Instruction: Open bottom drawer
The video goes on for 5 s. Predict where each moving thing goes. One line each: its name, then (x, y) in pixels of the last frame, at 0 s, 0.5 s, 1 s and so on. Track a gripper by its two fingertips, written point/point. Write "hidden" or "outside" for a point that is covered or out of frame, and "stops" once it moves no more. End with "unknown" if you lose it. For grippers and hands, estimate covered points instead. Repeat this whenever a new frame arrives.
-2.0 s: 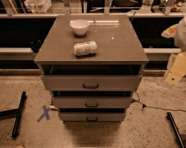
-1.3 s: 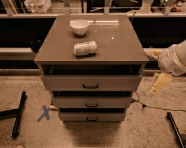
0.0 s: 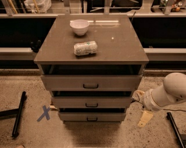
robot gripper: (135, 93)/(139, 127) (130, 99)/(136, 132) (126, 104)/(133, 137) (120, 112)/(128, 143) (118, 115)/(126, 145) (116, 115)/(124, 144) (114, 116)/(122, 143) (112, 117)/(120, 142) (111, 115)/(118, 139) (110, 113)/(115, 136) (108, 111)/(112, 135)

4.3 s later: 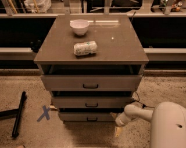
gray drawer with black handle: (92, 115) (92, 115) (92, 114) (92, 114) (92, 115) (92, 116) (92, 118) (92, 119) stops
robot gripper: (110, 113)/(116, 137) (109, 112)/(113, 135) (109, 110)/(112, 134) (110, 110)/(110, 131) (109, 111)/(109, 125) (109, 113)/(108, 122) (108, 117)/(108, 125) (108, 115)/(110, 131) (109, 111)/(111, 134) (109, 115)/(111, 139) (110, 121)/(109, 141)

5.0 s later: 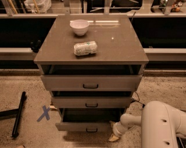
gray drawer with black handle: (92, 121) (92, 121) (92, 121) (92, 121) (92, 121) (92, 121) (92, 121) (91, 125) (91, 127) stops
robot gripper: (110, 121)/(109, 141) (110, 122)/(109, 136) (110, 122)/(110, 139) (109, 122)/(113, 146) (108, 122)/(112, 147) (108, 122)/(111, 145) (107, 122)/(108, 141) (107, 131)/(108, 141) (107, 134)/(108, 141) (107, 134)/(108, 141) (107, 133)/(110, 143)

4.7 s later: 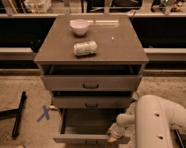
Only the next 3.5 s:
gray drawer with black handle: (91, 127) (91, 127) (91, 127) (91, 127) (91, 128) (91, 130) stops
robot gripper: (107, 134)/(108, 141) (107, 132)/(111, 144) (108, 131)/(113, 146) (109, 132)/(114, 147) (109, 135)/(112, 147) (109, 140)/(111, 147) (109, 142)/(113, 147) (110, 138)/(115, 147)

